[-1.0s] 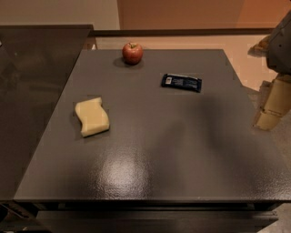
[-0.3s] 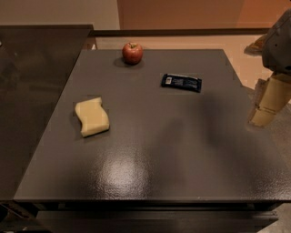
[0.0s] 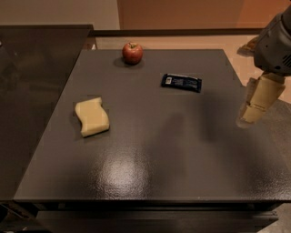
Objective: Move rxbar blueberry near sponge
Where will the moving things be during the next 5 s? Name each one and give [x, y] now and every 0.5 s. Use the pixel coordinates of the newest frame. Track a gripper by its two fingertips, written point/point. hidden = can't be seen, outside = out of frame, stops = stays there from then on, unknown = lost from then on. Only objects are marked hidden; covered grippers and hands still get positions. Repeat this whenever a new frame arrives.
robot gripper with beige fingers: [242, 125]/[238, 51] [229, 115]/[229, 49] [218, 102]/[223, 44] [211, 100]/[214, 49] [203, 99]/[206, 54] [196, 98]/[199, 59] [192, 99]/[194, 62] [188, 99]/[189, 66] [184, 96]/[185, 71] [183, 93]/[184, 73] [183, 89]/[184, 74]

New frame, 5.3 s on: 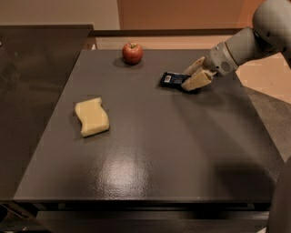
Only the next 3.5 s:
dark blue rxbar blueberry bar: [181, 82] [176, 81] [171, 81] [158, 89] [144, 96] [132, 100] [122, 104] [125, 113]
robot gripper with beige fingers: [183, 86]/[184, 74] [179, 87]/[179, 73] [175, 87]/[175, 73] [162, 95]/[160, 80] [149, 102]/[145, 87] [137, 106]/[132, 91] [128, 110]/[122, 95] [129, 115]/[122, 97]

